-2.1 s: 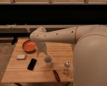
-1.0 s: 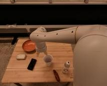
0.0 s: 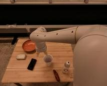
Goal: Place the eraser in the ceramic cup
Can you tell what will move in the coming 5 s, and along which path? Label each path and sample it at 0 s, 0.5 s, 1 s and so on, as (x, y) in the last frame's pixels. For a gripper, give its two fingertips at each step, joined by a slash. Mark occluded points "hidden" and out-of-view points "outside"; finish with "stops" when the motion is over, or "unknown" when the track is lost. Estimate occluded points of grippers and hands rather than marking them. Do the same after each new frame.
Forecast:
black eraser: (32, 64) (32, 64) (32, 64) (32, 64) (32, 64) (32, 64) (32, 64) (32, 65) (31, 64) (30, 61) (32, 54)
robot's right gripper: (37, 56)/(48, 55) (31, 58)/(41, 56) (20, 61)/(31, 59) (22, 61)/(32, 59) (24, 60)/(34, 59) (27, 61)/(36, 60) (29, 61)/(38, 60) (30, 62)/(36, 61) (33, 61)/(33, 61) (30, 58)/(31, 58) (30, 52)/(31, 52)

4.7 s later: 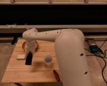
black eraser: (29, 59) (34, 51) (38, 48) (44, 49) (47, 50) (48, 52) (49, 53) (48, 56) stops
robot's right gripper: (30, 56)/(30, 56) (32, 49)/(33, 49) (39, 44)/(39, 44) (44, 45)/(44, 45) (48, 46)/(49, 45) (47, 48)/(50, 48) (44, 49)/(54, 48) (45, 50)/(55, 49) (43, 51)/(53, 48) (39, 52)/(50, 48) (37, 55)/(48, 51)

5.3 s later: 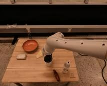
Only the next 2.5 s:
robot's right gripper: (37, 58)/(48, 54) (35, 63)/(47, 58) (34, 64)/(45, 59) (34, 65)/(45, 60) (33, 63)/(45, 58) (33, 60)/(44, 54)

